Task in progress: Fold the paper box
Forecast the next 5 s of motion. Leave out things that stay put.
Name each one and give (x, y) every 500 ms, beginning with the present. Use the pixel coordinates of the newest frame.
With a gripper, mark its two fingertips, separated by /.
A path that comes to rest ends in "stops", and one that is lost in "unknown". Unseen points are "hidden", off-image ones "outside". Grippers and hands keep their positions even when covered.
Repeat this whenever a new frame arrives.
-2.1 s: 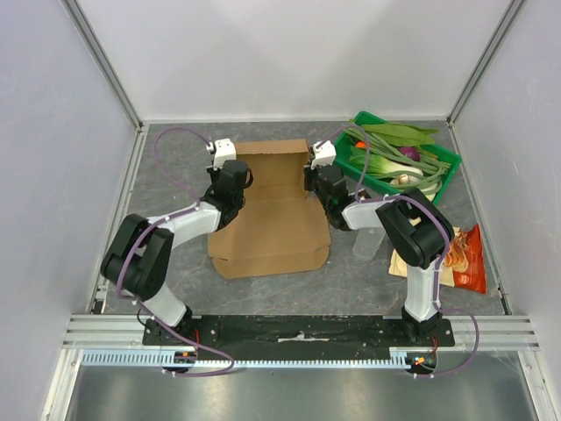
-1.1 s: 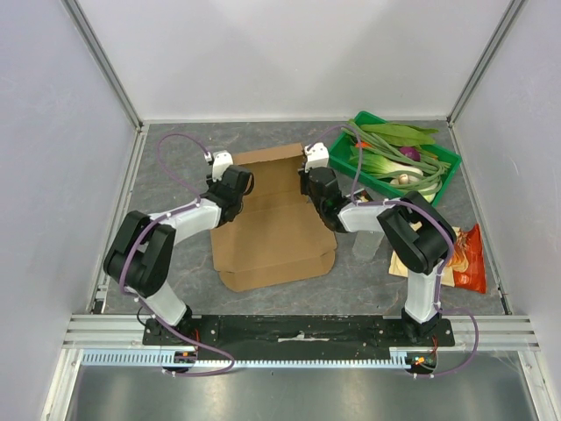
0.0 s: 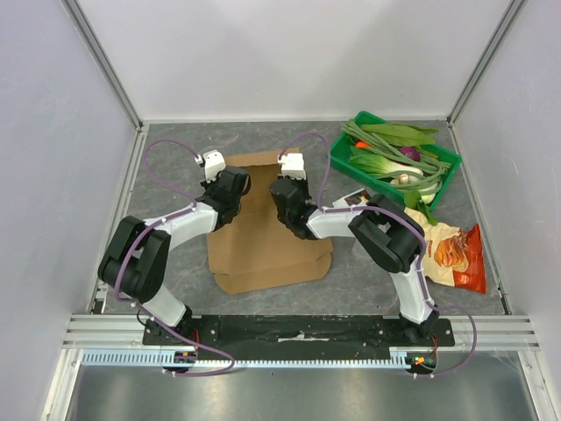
brown cardboard box: (267, 223) (266, 225) (266, 223) (266, 223) (263, 223) (260, 221) (259, 213) (259, 204) (254, 191) (251, 192) (249, 192)
robot's left gripper: (217, 190)/(217, 190) (210, 198)/(225, 192) (209, 223)/(221, 217) (228, 236)/(238, 232) (280, 273)/(290, 278) (297, 272)/(311, 290) (295, 269)/(302, 282) (293, 264)/(293, 264) (295, 243)/(295, 243) (296, 241)/(296, 241) (290, 235)/(300, 244)
robot's right gripper: (303, 174)/(303, 174) (297, 181)/(324, 177) (305, 207)/(331, 196) (314, 234)/(332, 226) (320, 238)/(325, 236) (321, 237)/(321, 237) (320, 236)/(320, 236) (315, 227)/(320, 226) (316, 195)/(340, 191) (296, 221)/(312, 222) (306, 226)/(306, 226)

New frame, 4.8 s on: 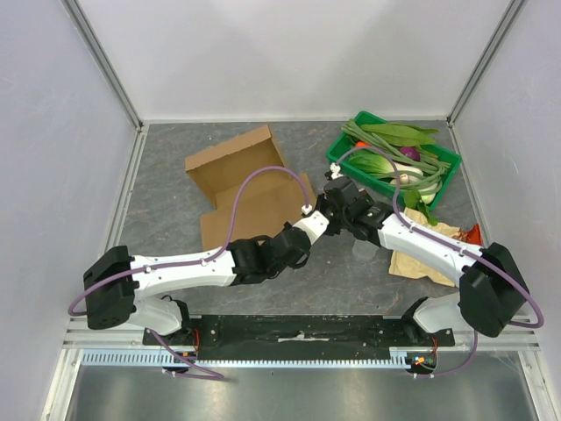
brown cardboard box: (251, 193) (245, 189) (245, 183) (249, 204) (255, 219) (265, 208) (262, 197) (262, 192) stops
robot's left gripper: (297, 240)/(297, 240) (286, 239)/(298, 251) (291, 229)/(291, 229) (255, 160)/(255, 160) (242, 166)/(242, 166) (231, 160)/(231, 160) (213, 175)/(221, 150) (233, 222)/(250, 219) (276, 224)/(292, 230) (341, 203)/(357, 208) (332, 209)/(350, 211)
robot's right gripper: (306, 228)/(306, 228) (304, 220)/(304, 220) (314, 187)/(337, 191) (303, 185)/(327, 174) (297, 222)/(317, 201) (301, 207)/(317, 195) (304, 176)/(312, 171) (287, 148)/(302, 140) (326, 133)/(354, 130) (377, 159)/(407, 164) (388, 158)/(421, 163)

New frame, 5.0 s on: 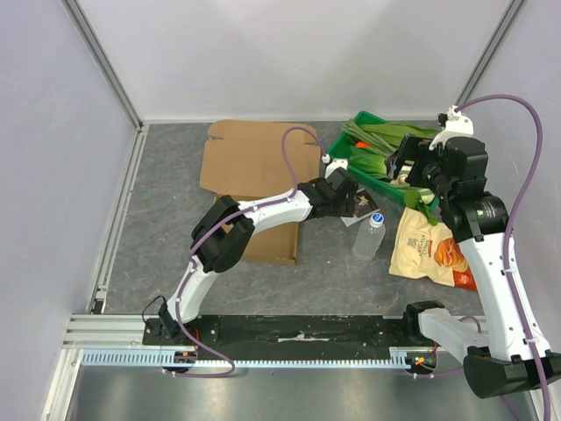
brown cardboard box: (259, 189) (259, 189) (259, 189) (259, 189) (259, 189) (259, 189) (259, 189) (259, 189) (258, 189) (258, 189) (262, 178)
small dark and white packet: (356, 206) (354, 207) (352, 208) (345, 210) (313, 215) (281, 221) (258, 226) (250, 230) (247, 232) (248, 232) (254, 225)
robot's left gripper: (330, 209)/(351, 211) (342, 196)/(364, 208) (337, 198)/(355, 208) (333, 210)/(334, 211) (328, 211)/(328, 211) (296, 198)/(296, 198) (230, 213)/(256, 216) (190, 168)/(212, 156) (200, 159)/(215, 147) (210, 151)/(213, 149) (217, 140)/(217, 140)
robot's right gripper: (388, 159)/(420, 164) (384, 167)/(415, 171) (381, 169)/(412, 172) (378, 172)/(408, 176) (377, 171)/(406, 175) (375, 174)/(404, 177) (319, 188)/(344, 181) (319, 158)/(338, 154) (312, 157)/(324, 154) (311, 154)/(312, 154) (305, 138)/(305, 138)

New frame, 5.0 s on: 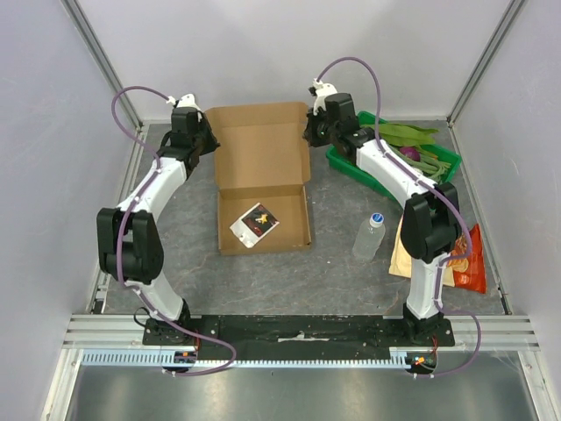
brown cardboard box: (262, 177) (265, 182) (269, 194) (269, 199) (267, 188) (267, 179) (268, 187) (268, 196) (269, 208) (268, 214) (267, 218)
small dark and white packet: (255, 225) (261, 230) (266, 241) (265, 244) (260, 232) (259, 218) (260, 216) (260, 215) (262, 217) stops
robot's left gripper: (216, 139)/(216, 139) (217, 146)/(217, 146) (220, 164)/(220, 164) (224, 173)/(224, 173) (221, 143)/(221, 143) (225, 152)/(225, 152) (225, 165)/(225, 165) (225, 180)/(225, 180) (227, 186)/(227, 186) (227, 192)/(227, 192) (227, 196)/(227, 196)
robot's right gripper: (304, 135)/(304, 135) (304, 139)/(304, 139) (312, 157)/(312, 157) (316, 173)/(316, 173) (310, 146)/(310, 146) (310, 149)/(310, 149) (311, 162)/(311, 162) (311, 178)/(311, 177) (302, 193)/(328, 184) (296, 196)/(321, 173) (274, 203)/(283, 183)

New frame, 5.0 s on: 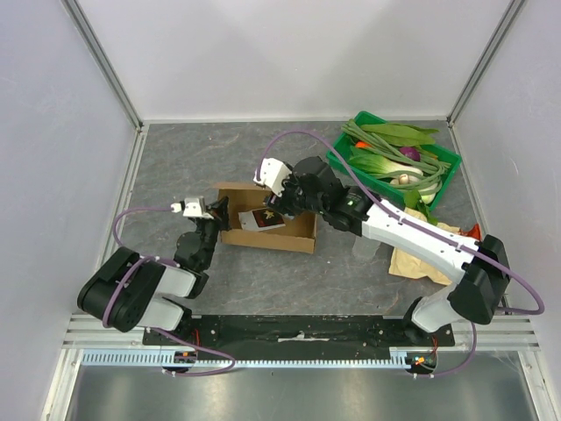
brown cardboard box: (267, 218) (267, 224) (266, 227) (270, 235) (270, 235) (270, 235) (268, 234) (258, 223) (255, 206) (254, 203) (254, 200)
robot's left gripper: (227, 196)/(227, 196) (207, 208)/(220, 201) (214, 192)/(227, 188) (246, 231)/(254, 229) (242, 227)/(252, 225) (227, 228)/(243, 224) (207, 229)/(225, 215) (215, 217)/(229, 204) (197, 201)/(214, 187) (182, 221)/(199, 202) (179, 228)/(195, 207)
robot's right gripper: (274, 202)/(283, 183) (272, 200)/(274, 196) (270, 257)/(283, 233) (273, 248)/(290, 231) (281, 251)/(297, 240) (301, 236)/(320, 228) (301, 226)/(317, 223) (282, 208)/(298, 206) (289, 216)/(310, 206) (266, 246)/(273, 221) (269, 225)/(272, 215)

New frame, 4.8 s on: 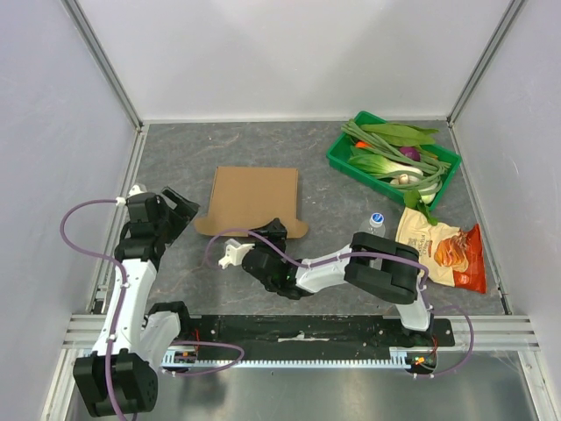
brown cardboard box: (254, 203) (253, 196) (252, 199) (255, 199) (257, 199) (258, 200) (264, 202) (274, 204) (278, 203) (281, 196) (285, 182)
robot's left gripper: (180, 226)/(196, 206) (181, 228)/(196, 207) (187, 217)/(201, 199) (202, 199)/(212, 187) (213, 201)/(219, 194) (214, 200)/(217, 197) (207, 203)/(219, 192) (222, 214)/(233, 202) (226, 219)/(237, 207) (227, 219)/(238, 205) (245, 203)/(251, 191)
robot's right gripper: (272, 236)/(275, 218) (268, 217)/(269, 214) (270, 231)/(271, 222) (263, 203)/(281, 181) (287, 191)/(305, 181) (296, 190)/(300, 189) (305, 188)/(305, 188) (311, 185)/(311, 185) (315, 181)/(315, 181) (318, 178)/(318, 178) (322, 177)/(322, 177)

